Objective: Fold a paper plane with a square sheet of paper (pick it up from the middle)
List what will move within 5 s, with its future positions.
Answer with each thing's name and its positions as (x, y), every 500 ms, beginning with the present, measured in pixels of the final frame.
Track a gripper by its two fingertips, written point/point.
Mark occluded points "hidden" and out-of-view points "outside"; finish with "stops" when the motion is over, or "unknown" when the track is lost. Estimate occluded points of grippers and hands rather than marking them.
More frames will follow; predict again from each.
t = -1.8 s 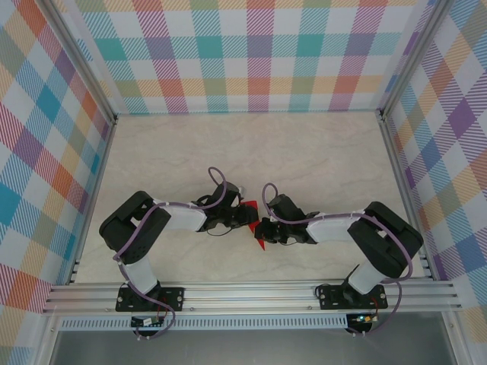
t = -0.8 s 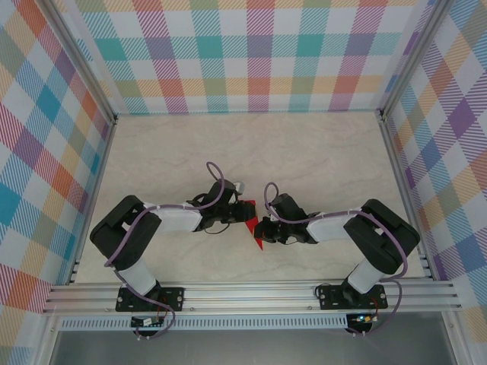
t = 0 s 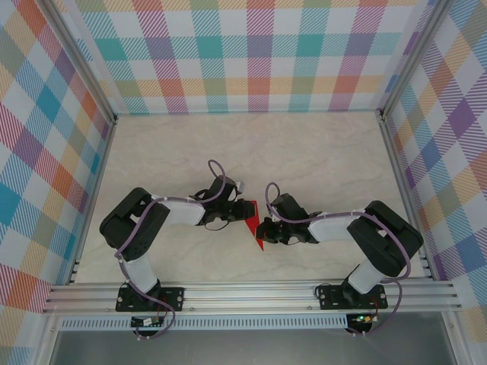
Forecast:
robot's left gripper: (248, 212)/(254, 211) (248, 211)/(253, 210) (240, 200)/(246, 198) (232, 189)/(239, 188) (239, 198)/(245, 197) (250, 212)/(256, 211) (254, 212)/(259, 211) stops
robot's right gripper: (257, 237)/(257, 237) (258, 237)/(258, 237) (258, 237)/(258, 238) (258, 238)/(259, 238) (258, 238)/(259, 238) (259, 238)/(260, 239) (259, 238)/(260, 239) (257, 239)/(260, 240) (259, 245)/(262, 246) (268, 255)/(272, 256) (258, 232)/(261, 233)

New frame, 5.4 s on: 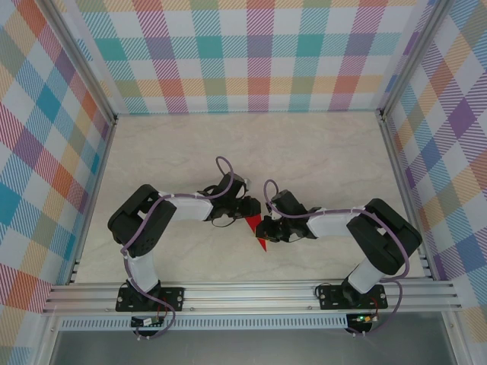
robot's left gripper: (254, 211)/(260, 210) (249, 200)/(257, 199) (246, 208)/(252, 207) (245, 206)/(251, 205) (242, 201)/(247, 200) (236, 193)/(243, 191) (242, 200)/(251, 199) (252, 209)/(260, 208) (252, 212)/(258, 211) (251, 211)/(260, 210) (247, 210)/(263, 210)
robot's right gripper: (256, 236)/(258, 237) (255, 236)/(257, 237) (255, 236)/(257, 237) (255, 236)/(257, 236) (255, 236)/(257, 236) (255, 235)/(257, 236) (255, 234)/(258, 235) (258, 235)/(261, 236) (260, 241)/(264, 242) (265, 241)/(272, 242) (290, 222)/(301, 226)

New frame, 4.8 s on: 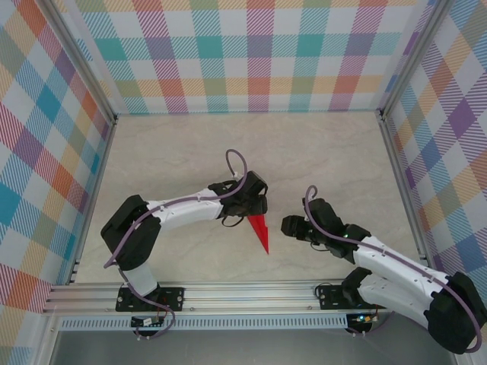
red folded paper plane: (258, 223) (257, 224) (256, 224) (255, 225) (252, 227) (251, 228) (250, 228) (250, 229) (253, 205) stops
robot's left gripper: (246, 207)/(262, 206) (243, 214)/(259, 213) (249, 219)/(253, 219) (244, 220)/(244, 220) (243, 219)/(243, 219) (241, 220)/(241, 220) (240, 220)/(240, 220) (240, 220)/(241, 219) (218, 212)/(228, 210) (201, 216)/(211, 213) (201, 218)/(210, 215)
robot's right gripper: (283, 224)/(295, 226) (284, 226)/(296, 229) (279, 227)/(291, 230) (270, 229)/(281, 232) (257, 228)/(267, 231) (248, 229)/(257, 231) (247, 231)/(253, 232) (248, 233)/(251, 233) (256, 208)/(258, 208) stops

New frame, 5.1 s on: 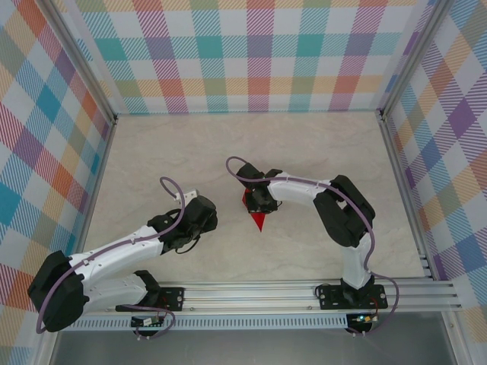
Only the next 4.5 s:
robot's left gripper: (201, 218)/(210, 215) (201, 218)/(211, 215) (196, 215)/(207, 212) (187, 212)/(203, 207) (168, 207)/(196, 200) (133, 194)/(161, 185) (144, 193)/(171, 188) (155, 184)/(181, 182) stops
robot's right gripper: (255, 209)/(259, 209) (256, 205)/(261, 204) (253, 202)/(261, 201) (260, 185)/(273, 185) (297, 177)/(327, 180) (339, 191)/(368, 195) (324, 183)/(351, 184) (312, 180)/(338, 176) (323, 176)/(348, 176) (321, 176)/(346, 176)

